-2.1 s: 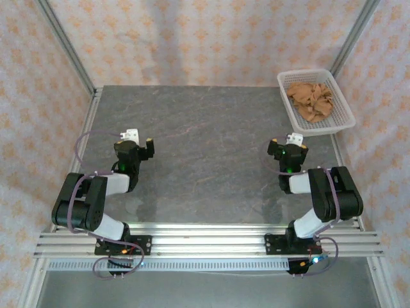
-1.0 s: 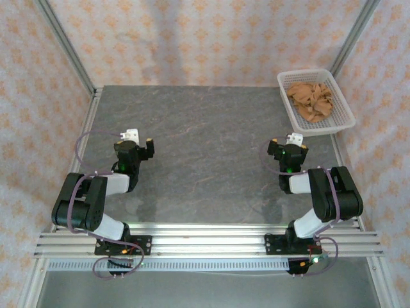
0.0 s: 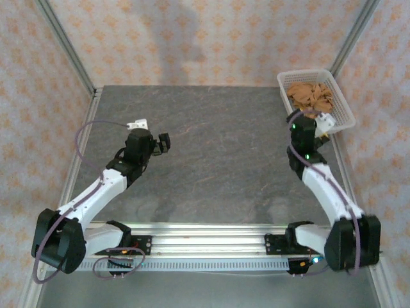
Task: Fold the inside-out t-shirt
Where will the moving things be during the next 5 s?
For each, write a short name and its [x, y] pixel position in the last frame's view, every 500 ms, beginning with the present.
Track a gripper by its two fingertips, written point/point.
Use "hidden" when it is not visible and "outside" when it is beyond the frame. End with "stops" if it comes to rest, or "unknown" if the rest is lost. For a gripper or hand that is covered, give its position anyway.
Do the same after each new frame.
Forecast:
orange-brown t-shirt: [311, 101] [311, 101] [311, 101] [311, 98] [302, 93] [281, 87] [241, 127] [232, 137] [232, 135] [231, 136] [226, 137]
robot's left gripper: [140, 139]/[163, 135] [134, 152]/[156, 144] [136, 153]/[158, 145] [137, 152]/[158, 145] [131, 154]/[152, 145] [135, 156]/[156, 148] [141, 156]/[161, 149] [184, 161]/[200, 159] [220, 167]/[231, 167] [227, 168]/[228, 168] [195, 139]/[195, 139]
robot's right gripper: [302, 113]/[320, 130] [300, 93]/[312, 111] [306, 91]/[312, 105] [310, 91]/[310, 91] [326, 49]/[326, 49] [301, 30]/[301, 30] [245, 99]/[250, 103] [250, 111]/[266, 122] [263, 137]/[274, 147] [259, 140]/[269, 150] [259, 130]/[259, 130]

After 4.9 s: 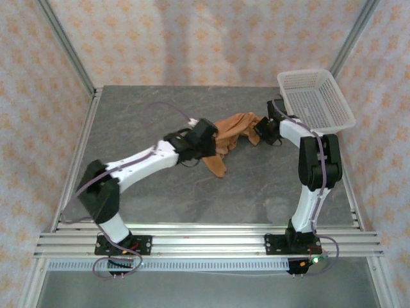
orange-brown t-shirt: [229, 137] [215, 133] [211, 137] [212, 141] [213, 145] [213, 147] [212, 147] [211, 146] [213, 137] [220, 112] [246, 119]
robot's left gripper: [209, 147]/[209, 147] [144, 117]/[144, 117] [138, 108]/[139, 108] [153, 139]/[164, 135] [174, 156]/[183, 154] [176, 155]/[183, 153] [179, 156]/[179, 156] [177, 123]/[177, 123] [169, 120]/[169, 120] [132, 102]/[132, 102] [104, 94]/[105, 94]
robot's right gripper: [259, 134]/[259, 134] [276, 104]/[276, 104] [283, 105]/[283, 105] [264, 124]/[272, 129] [260, 131]/[268, 136] [259, 130]/[267, 135] [257, 129]/[265, 134] [255, 121]/[263, 125] [249, 118]/[250, 119] [270, 84]/[270, 84] [290, 93]/[290, 93]

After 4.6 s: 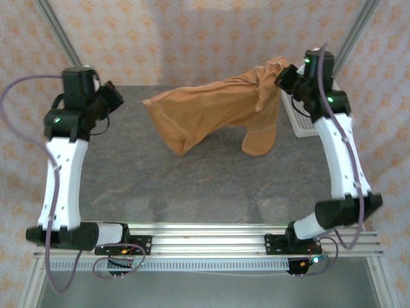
orange-brown t-shirt: [221, 107] [252, 122] [283, 137] [238, 128] [238, 159] [250, 170] [250, 170] [250, 169] [225, 142] [214, 121] [215, 148]
robot's left gripper: [117, 95]/[117, 95] [120, 104]/[121, 104] [179, 146]/[185, 143] [142, 135]/[151, 130] [160, 147]/[170, 143] [196, 165]/[207, 163] [210, 181]/[221, 180] [209, 145]/[209, 145] [158, 103]/[158, 103] [126, 77]/[127, 77] [112, 88]/[113, 88]
robot's right gripper: [281, 76]/[281, 76] [284, 102]/[284, 102] [275, 112]/[275, 112] [227, 100]/[227, 100] [288, 122]/[288, 122] [280, 135]/[280, 135] [282, 136]/[282, 136] [285, 128]/[285, 128] [284, 114]/[284, 114] [288, 96]/[288, 96] [289, 95]/[289, 95]

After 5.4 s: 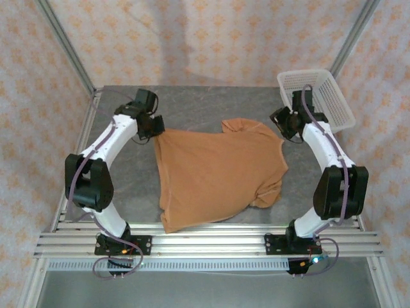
orange-brown t-shirt: [215, 171] [215, 170] [216, 171] [217, 169] [218, 162] [206, 150] [206, 150] [206, 150] [207, 146] [207, 140] [207, 139]
robot's left gripper: [157, 131]/[158, 131] [168, 140]/[169, 140] [167, 150]/[167, 150] [164, 152]/[165, 152] [158, 138]/[158, 137] [143, 119]/[155, 113] [139, 168]/[149, 163] [144, 188]/[153, 184] [146, 174]/[147, 174] [146, 154]/[146, 154] [147, 159]/[147, 159]
robot's right gripper: [273, 119]/[279, 127] [241, 121]/[251, 125] [231, 121]/[239, 123] [237, 107]/[237, 107] [240, 85]/[250, 92] [242, 133]/[254, 137] [256, 168]/[268, 173] [254, 187]/[265, 193] [258, 179]/[258, 179] [240, 138]/[247, 141] [251, 165]/[258, 168]

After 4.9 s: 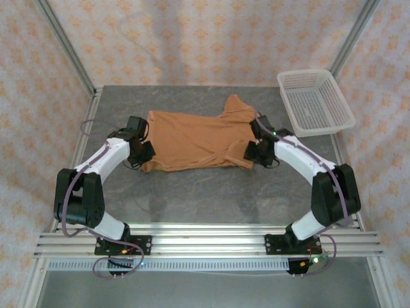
orange-brown t-shirt: [207, 139] [207, 139] [207, 139] [208, 118] [207, 121] [205, 139] [202, 158] [201, 160] [199, 158] [207, 153] [211, 151]
robot's left gripper: [147, 158]/[147, 158] [147, 160]/[148, 160] [148, 160]/[148, 160] [125, 110]/[126, 109] [92, 90]/[92, 90] [87, 86]/[87, 86] [137, 106]/[145, 102] [157, 134]/[171, 127] [146, 156]/[158, 147] [182, 178]/[195, 172] [189, 140]/[202, 134]
robot's right gripper: [249, 157]/[257, 160] [249, 164]/[255, 167] [251, 167]/[251, 167] [270, 99]/[270, 99] [306, 73]/[306, 73] [328, 57]/[328, 57] [253, 64]/[262, 70] [233, 126]/[245, 131] [233, 138]/[243, 145] [218, 100]/[226, 108] [232, 110]/[243, 117]

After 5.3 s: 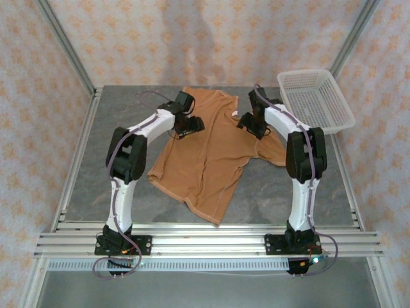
orange-brown t-shirt: [211, 151] [212, 155] [212, 156] [212, 155] [212, 154] [212, 153] [212, 153] [211, 147] [211, 143] stops
robot's left gripper: [189, 133]/[201, 129] [174, 162]/[185, 157] [177, 133]/[190, 127] [171, 121]/[182, 115] [157, 120]/[167, 113] [165, 175]/[178, 172] [160, 186]/[172, 183] [160, 181]/[170, 177] [161, 164]/[173, 160] [164, 177]/[176, 174] [164, 176]/[176, 174]
robot's right gripper: [241, 129]/[253, 135] [238, 108]/[248, 115] [237, 111]/[248, 118] [235, 110]/[245, 117] [240, 104]/[250, 112] [242, 154]/[255, 159] [255, 177]/[259, 179] [256, 142]/[256, 143] [241, 173]/[248, 175] [238, 184]/[245, 188] [244, 186]/[244, 186]

